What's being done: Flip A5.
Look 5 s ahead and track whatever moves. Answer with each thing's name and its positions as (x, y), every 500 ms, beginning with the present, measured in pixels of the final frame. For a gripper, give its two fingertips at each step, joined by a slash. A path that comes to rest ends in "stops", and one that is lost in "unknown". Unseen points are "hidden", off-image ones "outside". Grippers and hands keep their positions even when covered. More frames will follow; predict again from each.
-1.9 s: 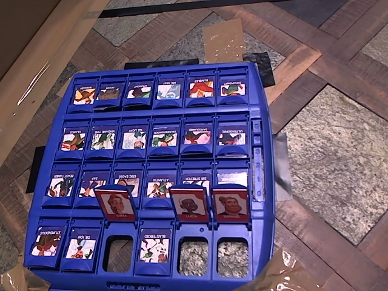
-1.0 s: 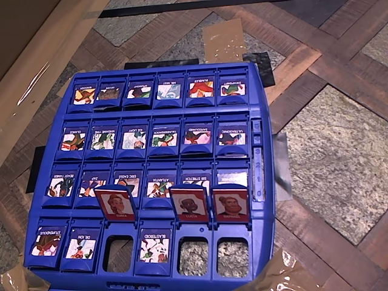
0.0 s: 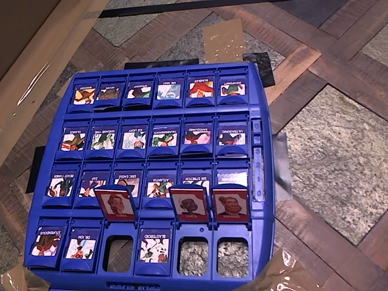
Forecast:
Raphael character flip tile: (231, 205) (231, 205) (231, 205) (231, 205) (231, 205) (231, 205) (231, 205) (231, 205) (231, 205) (231, 205) (231, 216)
red robot gripper: outside outside outside outside outside (48, 173)/(46, 158) (93, 163)/(91, 148) (148, 150)/(148, 136) (203, 137)/(204, 124) (222, 171)/(224, 159) (226, 207)/(227, 195)

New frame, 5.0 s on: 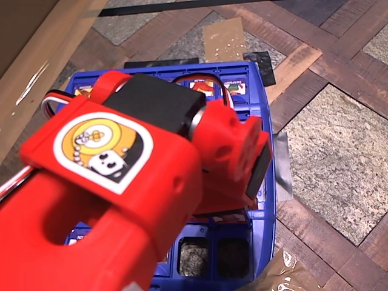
Raphael character flip tile: (231, 216) (233, 252) stops
red robot gripper: (226, 207)/(227, 195) (221, 206)/(223, 195) (208, 161)/(210, 148) (166, 130)/(166, 115) (75, 130)/(74, 115) outside outside outside outside outside outside

